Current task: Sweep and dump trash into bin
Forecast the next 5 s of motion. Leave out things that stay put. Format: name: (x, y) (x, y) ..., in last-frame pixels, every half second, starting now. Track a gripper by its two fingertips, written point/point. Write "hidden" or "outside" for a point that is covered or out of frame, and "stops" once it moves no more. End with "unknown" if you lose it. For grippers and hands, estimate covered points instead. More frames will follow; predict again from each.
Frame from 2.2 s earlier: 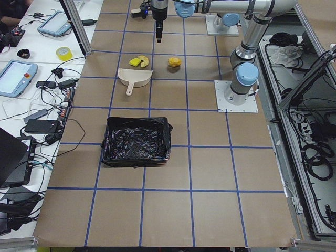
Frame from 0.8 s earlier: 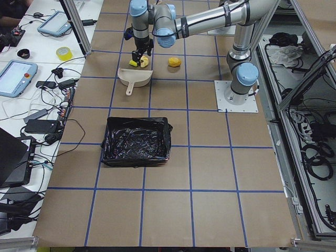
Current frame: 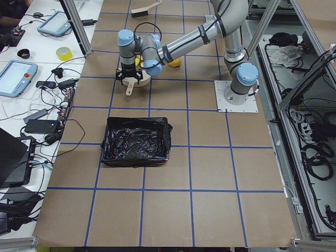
robot's left gripper: (123, 84)/(138, 83) (123, 88)/(137, 88) (125, 90)/(138, 90) (126, 91)/(138, 90) (127, 91)/(138, 90) (130, 90)/(135, 90) stops
robot's right gripper: outside outside outside (159, 4)/outside (162, 7)/(158, 2) (161, 7)/(157, 3) (159, 6)/(157, 2) stops

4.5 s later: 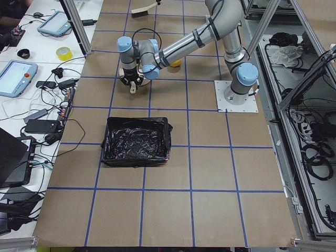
hand brush with black bristles: (144, 9) (144, 9) (143, 8) (144, 11) (145, 17) (147, 24) (147, 32) (147, 40) (148, 46) (148, 48) (149, 51)
robot's right gripper: (159, 6)/(157, 4) (158, 5)/(157, 3) (159, 3)/(158, 2) (159, 6)/(158, 5) (160, 14)/(160, 12) (163, 24)/(163, 22) (162, 35)/(162, 33) (161, 41)/(161, 39) (162, 46)/(161, 44) (161, 46)/(161, 44) (162, 49)/(162, 47)

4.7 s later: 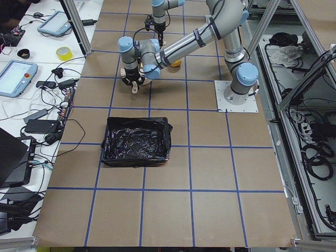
beige dustpan: (137, 77) (137, 77) (137, 77) (137, 77) (138, 77) (141, 78) (154, 78) (165, 78) (173, 77) stops
hand brush with black bristles: (148, 49) (150, 53) (152, 57) (154, 61) (156, 61) (156, 58) (148, 48) (148, 41) (166, 43) (174, 48) (181, 52)
yellow and green sponge: (135, 62) (136, 64) (136, 66) (137, 69) (140, 72) (145, 74) (158, 75) (167, 76) hidden hidden hidden
robot's left gripper: (134, 89)/(139, 89) (134, 89)/(139, 89) (134, 89)/(139, 89) (134, 89)/(139, 89) (134, 89)/(139, 89) (136, 90)/(141, 90) (149, 90)/(154, 90) (164, 90)/(169, 90) (172, 89)/(177, 89) stops
robot's right gripper: (161, 47)/(161, 44) (164, 51)/(164, 49) (169, 57)/(169, 55) (174, 64)/(175, 62) (177, 68)/(177, 66) (173, 62)/(173, 60) (161, 46)/(161, 44) (165, 38)/(165, 35) (184, 39)/(183, 36) (193, 46)/(193, 44) (198, 50)/(198, 48)

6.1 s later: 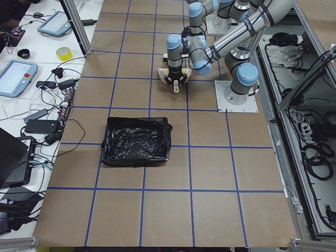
beige dustpan: (175, 77) (174, 77) (174, 77) (172, 77) (168, 77) (164, 79) (159, 86) (154, 92) (150, 105) (147, 120) (145, 133)
hand brush with black bristles: (181, 57) (180, 60) (179, 62) (173, 58) (162, 46) (153, 35) (148, 24) (143, 12) (144, 9) (148, 8) (150, 7)
orange-yellow bread roll: hidden hidden hidden (164, 73) (160, 74) (156, 76) (151, 83) (147, 91) (142, 103) (138, 118) (134, 130)
robot's left gripper: (174, 89)/(179, 88) (174, 89)/(178, 88) (173, 89)/(178, 88) (173, 90)/(177, 89) (171, 90)/(175, 89) (165, 90)/(170, 89) (162, 95)/(167, 94) (164, 108)/(170, 106) (163, 129)/(169, 126) (156, 144)/(163, 141) (151, 152)/(158, 150)
robot's right gripper: (198, 58)/(198, 56) (199, 62)/(199, 60) (199, 65)/(199, 63) (196, 59)/(196, 57) (185, 49)/(184, 46) (171, 35)/(171, 32) (162, 22)/(162, 19) (159, 11)/(158, 9) (160, 2)/outside outside (165, 0)/outside

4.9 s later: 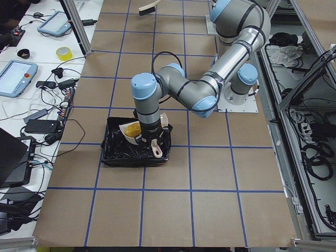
beige dustpan: (144, 132) (145, 137) (146, 142) (140, 146) (136, 147) (131, 142) (129, 138) (130, 136) (130, 125) (130, 105) (130, 86)
yellow and green sponge: hidden hidden hidden (132, 141) (127, 141) (126, 135) (127, 134) (132, 138) (135, 140) stops
pale yellow curved food piece: hidden hidden (158, 136) (151, 139) (150, 131) stops
orange-yellow bread roll: (134, 130) (134, 130) (133, 131) hidden hidden hidden (127, 132) hidden hidden hidden (127, 132)
robot's left gripper: (152, 150)/(159, 148) (145, 153)/(152, 152) (140, 157)/(147, 157) (129, 157)/(137, 157) (125, 155)/(132, 155) (119, 149)/(127, 149) (116, 136)/(124, 137) (118, 133)/(126, 135) (114, 128)/(122, 130) (113, 115)/(120, 118) (118, 97)/(124, 99)
robot's right gripper: outside (163, 3)/(161, 2) (161, 4)/(160, 3) (161, 4)/(159, 3) (161, 3)/(160, 2) (161, 3)/(160, 2) (161, 4)/(159, 2) (161, 3)/outside outside outside outside

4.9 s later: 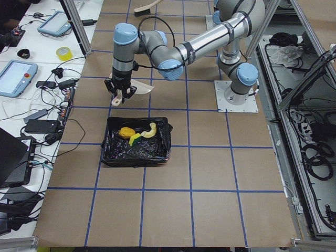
beige dustpan: (130, 89) (132, 77) (133, 74) (133, 76) stops
robot's left gripper: (116, 101)/(123, 103) (124, 86)/(130, 87) (128, 87)/(133, 87) (129, 90)/(134, 90) (128, 90)/(133, 90) (128, 90)/(133, 90) (123, 85)/(136, 84) (129, 62)/(144, 59) (141, 41)/(153, 35) (152, 36)/(158, 26) (157, 35)/(160, 24)
robot's right gripper: outside outside outside (152, 2)/outside (153, 1)/outside outside outside outside stops

